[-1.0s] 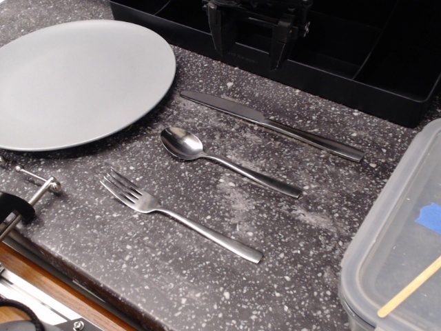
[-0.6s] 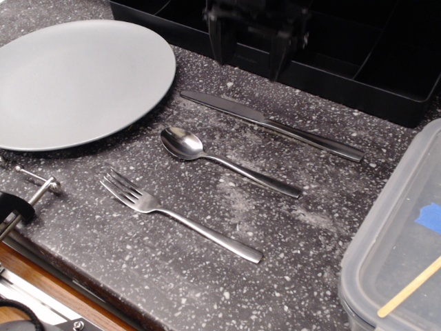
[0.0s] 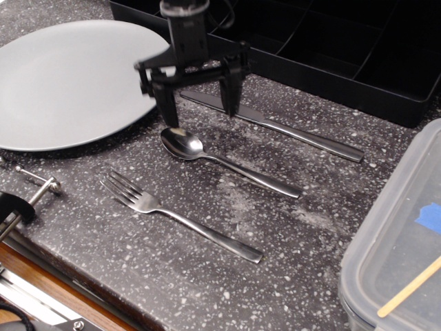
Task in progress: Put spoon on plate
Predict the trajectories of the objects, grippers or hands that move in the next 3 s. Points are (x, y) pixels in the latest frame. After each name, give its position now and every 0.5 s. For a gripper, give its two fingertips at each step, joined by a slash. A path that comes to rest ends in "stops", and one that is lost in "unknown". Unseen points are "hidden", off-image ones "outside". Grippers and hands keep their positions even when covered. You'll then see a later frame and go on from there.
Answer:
metal spoon: (226, 162) (226, 162) (226, 162) (229, 157) (217, 135) (161, 98) (96, 63)
black robot gripper: (174, 128)/(232, 117) (186, 150)/(236, 128) (205, 168)/(252, 145) (219, 167)/(245, 153) (210, 140)/(219, 135) (156, 101)/(165, 97) (92, 67)/(101, 63)

